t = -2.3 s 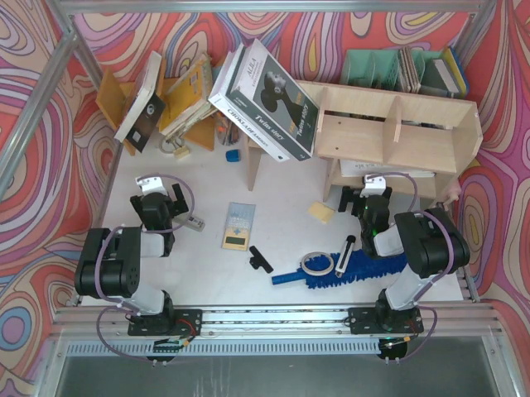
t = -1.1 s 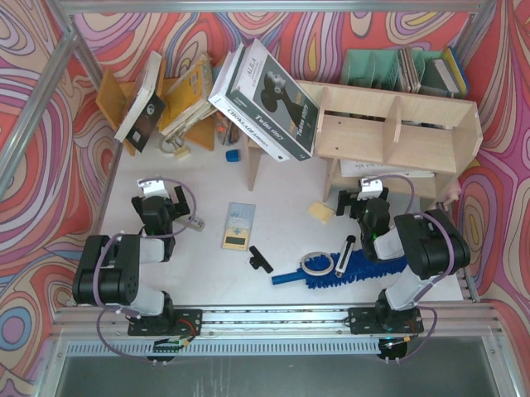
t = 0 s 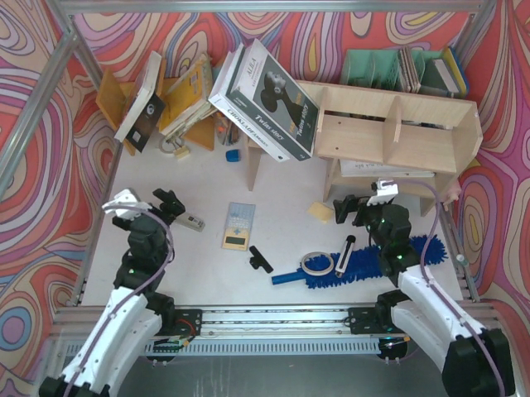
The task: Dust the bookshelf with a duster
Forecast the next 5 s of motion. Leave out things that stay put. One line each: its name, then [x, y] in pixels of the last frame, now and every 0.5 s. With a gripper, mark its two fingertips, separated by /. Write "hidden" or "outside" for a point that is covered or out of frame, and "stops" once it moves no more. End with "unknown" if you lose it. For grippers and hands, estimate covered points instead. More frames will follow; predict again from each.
tape ring: [316, 264] [316, 264] [316, 264] [316, 264] [316, 264] [316, 264] [316, 264] [316, 264] [315, 263] [309, 258] [296, 256]
robot's left gripper: [144, 208]/[169, 192] [135, 220]/[156, 198] [152, 215]/[181, 202] [151, 219]/[180, 206] stops
robot's right gripper: [336, 199]/[362, 196] [332, 203]/[356, 208] [295, 234]/[318, 231] [290, 261]/[302, 258] [298, 265]/[307, 263] [296, 263]/[304, 261] [298, 265]/[304, 263] [298, 265]/[305, 263] [301, 265]/[306, 264] [294, 256]/[297, 256] [275, 237]/[280, 236]

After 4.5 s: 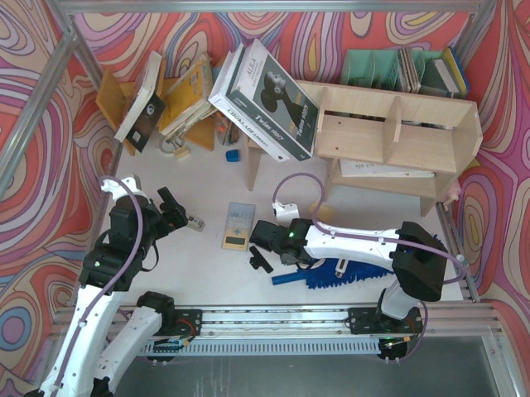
tape ring: [309, 257] [296, 256] [283, 254] [277, 254] stops
black and white utility knife: [345, 256] [345, 256] [345, 256] [345, 256] [345, 256] [345, 256] [345, 256] [344, 256] [341, 252] [321, 245] [288, 237]
robot's right gripper: [293, 255]/[296, 255] [274, 236]/[279, 235] [263, 225]/[269, 225] [290, 234]/[302, 235] [342, 242]/[354, 245] [341, 242]/[355, 246] [342, 247]/[353, 250] [341, 249]/[350, 251] [341, 247]/[349, 249] [328, 235]/[336, 238] [284, 228]/[292, 229]

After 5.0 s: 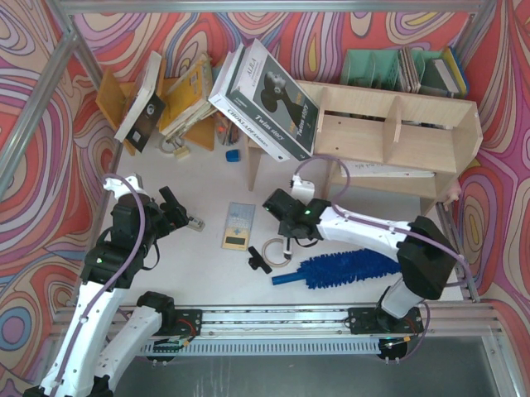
blue fluffy duster: [360, 264] [360, 264] [360, 264] [360, 264] [360, 264] [360, 264] [361, 264] [363, 263] [366, 260] [367, 254] [368, 248]
black and white utility knife: [288, 237] [268, 239] [271, 236] [274, 234] stops
robot's left gripper: [153, 222]/[182, 209] [153, 222]/[182, 209] [154, 222]/[183, 209] [157, 222]/[186, 210] [161, 222]/[190, 211] [165, 222]/[194, 211] [167, 220]/[195, 210] [179, 220]/[208, 214] [215, 222]/[245, 229] [270, 241]/[292, 263] [289, 252]/[306, 276]
robot's right gripper: [285, 228]/[293, 229] [260, 229]/[273, 230] [269, 221]/[285, 223] [313, 235]/[330, 244] [335, 253]/[355, 270] [340, 255]/[361, 276] [346, 257]/[360, 276] [356, 264]/[360, 269] [364, 263]/[366, 267] [365, 254]/[367, 257] [364, 250]/[366, 253]

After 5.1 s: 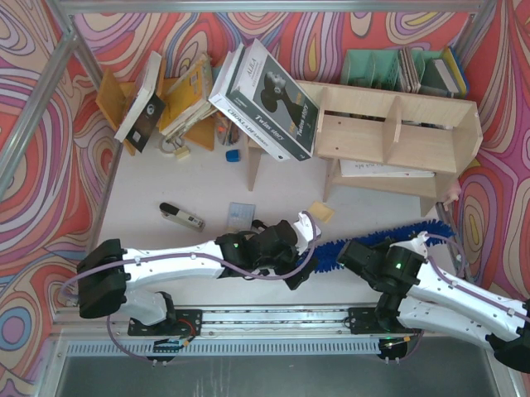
blue fluffy duster: [368, 247] [366, 245] [365, 243] [364, 243] [358, 231] [350, 222] [354, 230] [355, 231] [356, 226] [358, 215] [349, 181]
robot's left gripper: [290, 252]/[307, 275] [297, 249]/[310, 267] [304, 258]/[309, 266] [308, 265]/[312, 273] [295, 267]/[301, 274] [290, 269]/[295, 276] [282, 265]/[297, 284] [292, 275]/[297, 282] [289, 271]/[295, 278] [289, 260]/[295, 268] [279, 241]/[287, 249]
robot's right gripper: [364, 250]/[365, 252] [363, 248]/[365, 250] [361, 245]/[363, 248] [363, 240]/[367, 249] [365, 214]/[377, 231] [336, 220]/[341, 224] [342, 225]/[344, 229] [338, 226]/[341, 230] [340, 223]/[345, 234] [356, 202]/[369, 220] [369, 185]/[388, 193]

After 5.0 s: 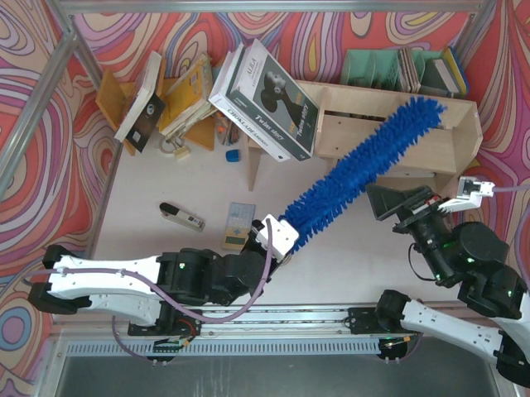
blue fluffy duster: [349, 179] [307, 114] [298, 91] [291, 90] [277, 112] [276, 121] [274, 126] [266, 116] [279, 125] [275, 123] [249, 104]
robot's left gripper: [278, 239]/[286, 246] [257, 200]/[268, 205] [257, 178]/[268, 181] [247, 183]/[257, 186] [236, 196]/[246, 199] [227, 197]/[238, 200] [234, 204]/[244, 208] [221, 192]/[232, 195] [242, 205]/[251, 209] [246, 202]/[256, 206] [217, 189]/[228, 191]
robot's right gripper: [369, 186]/[388, 193] [332, 206]/[360, 207] [330, 217]/[360, 218] [334, 213]/[364, 215] [334, 213]/[365, 216] [335, 213]/[366, 216] stops

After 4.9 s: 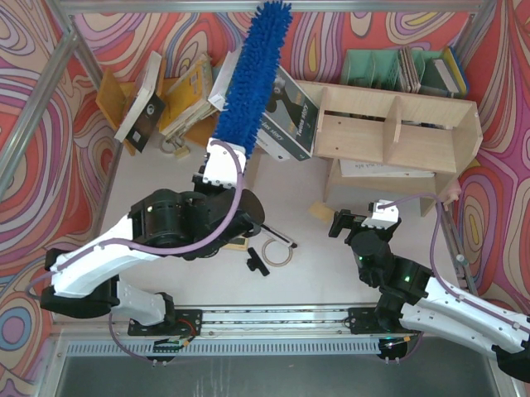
blue fluffy duster: [246, 103] [267, 113] [277, 117] [271, 114] [291, 128] [272, 124] [263, 112] [275, 104] [285, 108] [292, 119] [290, 114]
robot's left gripper: [214, 188]/[225, 190] [255, 205]/[265, 209] [237, 192]/[247, 196] [227, 189]/[238, 193] [259, 205]/[268, 209] [218, 185]/[229, 188] [216, 187]/[225, 193] [217, 159]/[224, 166] [213, 143]/[219, 151] [229, 160]/[234, 168] [219, 148]/[225, 156]

